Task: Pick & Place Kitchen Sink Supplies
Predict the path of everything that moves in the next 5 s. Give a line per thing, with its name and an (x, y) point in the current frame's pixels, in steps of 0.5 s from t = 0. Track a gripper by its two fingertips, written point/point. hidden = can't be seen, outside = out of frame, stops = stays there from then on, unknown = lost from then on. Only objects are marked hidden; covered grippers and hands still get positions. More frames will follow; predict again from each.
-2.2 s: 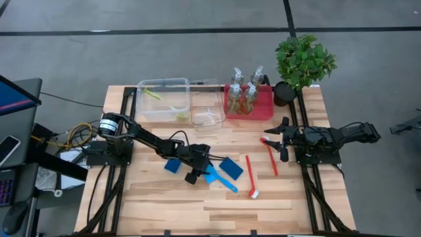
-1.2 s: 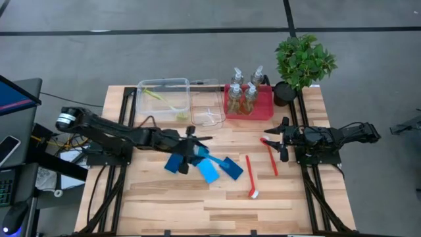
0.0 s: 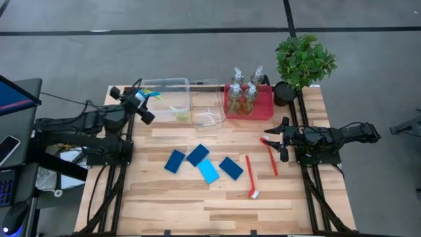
blue dish brush: (147, 94) (147, 97) (167, 111) stops
left gripper: (143, 93)/(149, 95) (143, 99)/(150, 102) (149, 104)/(160, 109) (171, 118)/(178, 126) (193, 132)/(195, 144) (193, 137)/(195, 148) stops
right gripper: (264, 131)/(263, 141) (264, 131)/(263, 141) (264, 131)/(263, 141) (263, 132)/(263, 142) (263, 134)/(262, 143) (264, 137)/(263, 145) (267, 141)/(264, 149) (269, 144)/(266, 152) (271, 147)/(268, 153) (270, 150)/(268, 153) (261, 153)/(259, 156)

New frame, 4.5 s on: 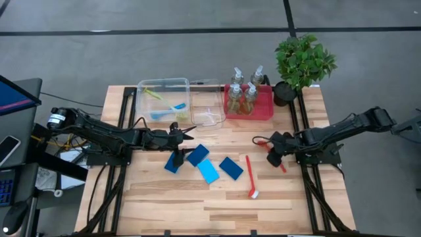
red dish brush: (272, 154) (264, 156) (247, 145) (236, 142) (228, 146) (221, 149) (220, 150) (220, 151) (216, 147) (202, 132) (182, 108)
left gripper: (194, 138)/(196, 149) (195, 138)/(197, 149) (200, 139)/(199, 152) (209, 140)/(209, 153) (221, 140)/(222, 151) (227, 142)/(226, 152) (227, 146)/(226, 151) (226, 147)/(225, 150) (223, 144)/(222, 147) (209, 127)/(209, 131) (187, 103)/(188, 106)
right gripper: (271, 149)/(269, 153) (262, 153)/(260, 156) (246, 142)/(245, 145) (234, 139)/(234, 143) (226, 144)/(226, 148) (221, 146)/(220, 150) stops

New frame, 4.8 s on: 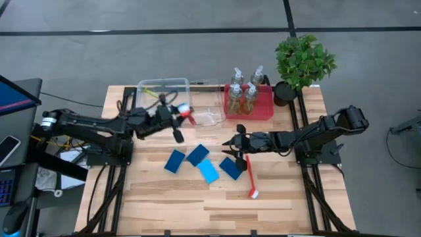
red dish brush: (187, 114) (172, 96) (162, 88) (160, 94) (160, 97) stops
red dish brush: (252, 179) (252, 179) (252, 179) (252, 179) (252, 179) (252, 179) (252, 178) (251, 178) (250, 176) (251, 174) (253, 170)
left gripper: (193, 109)/(193, 112) (175, 92)/(177, 95) (164, 84)/(167, 86) (161, 87)/(167, 89) (161, 88)/(172, 91) (182, 104)/(187, 113) (189, 118)/(192, 128) (197, 131)/(197, 142) (200, 137)/(199, 147) stops
right gripper: (222, 144)/(222, 151) (222, 144)/(222, 151) (222, 144)/(222, 151) (222, 144)/(222, 152) (224, 147)/(224, 155) (233, 157)/(234, 165) (239, 160)/(241, 169) (245, 163)/(249, 172) (248, 166)/(251, 173) stops

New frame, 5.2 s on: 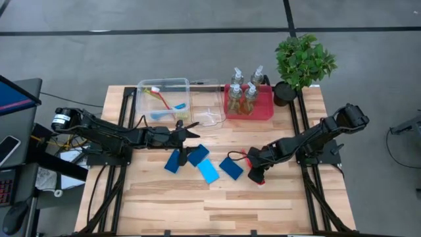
red dish brush: (254, 169) (255, 167) (252, 169) (244, 169) (242, 166) (243, 164) (244, 164) (244, 163) (246, 160) (239, 162) (230, 159)
right gripper: (252, 165)/(252, 169) (254, 164)/(253, 168) (252, 165)/(250, 169) (245, 165)/(243, 169) (243, 163)/(241, 167) (247, 162)/(243, 167) (249, 163)/(245, 169) (250, 163)/(246, 169) (250, 161)/(247, 165) (245, 161)/(243, 165) (234, 159)/(232, 162)

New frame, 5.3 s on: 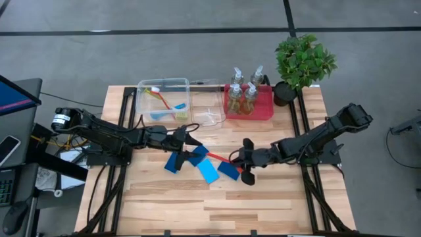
red dish brush: (226, 161) (225, 162) (225, 162) (224, 161) (224, 161) (224, 160) (224, 161) (223, 161) (221, 157) (208, 137) (183, 112)
left gripper: (203, 145)/(201, 155) (204, 145)/(202, 157) (210, 146)/(208, 157) (215, 147)/(213, 158) (216, 149)/(214, 157) (216, 151)/(214, 155) (216, 151)/(214, 155) (216, 151)/(214, 155) (213, 148)/(212, 151) (199, 130)/(198, 133) (174, 108)/(175, 111)
right gripper: (231, 161)/(229, 165) (230, 160)/(228, 164) (228, 160)/(226, 164) (228, 159)/(226, 163) (228, 159)/(226, 163) (227, 159)/(226, 163) (226, 158)/(226, 164) (224, 157)/(227, 165) (223, 155)/(226, 166) (226, 158)/(231, 168) (228, 160)/(232, 168)

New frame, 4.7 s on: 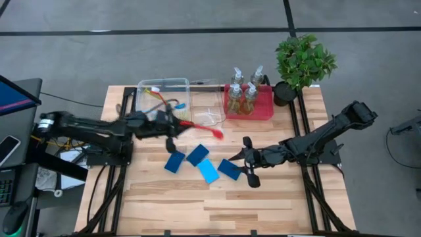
red dish brush: (203, 129) (170, 101) (153, 97) stops
left gripper: (193, 123)/(193, 126) (162, 98)/(163, 101) (151, 95)/(163, 94) (168, 113)/(175, 114) (185, 130)/(188, 133) (193, 141)/(193, 144) stops
right gripper: (228, 160)/(232, 169) (228, 160)/(232, 167) (228, 160)/(232, 167) (231, 161)/(232, 168) (233, 161)/(232, 169) (236, 160)/(233, 165) (236, 160)/(233, 165) (235, 156)/(232, 162) (234, 152)/(231, 161) stops

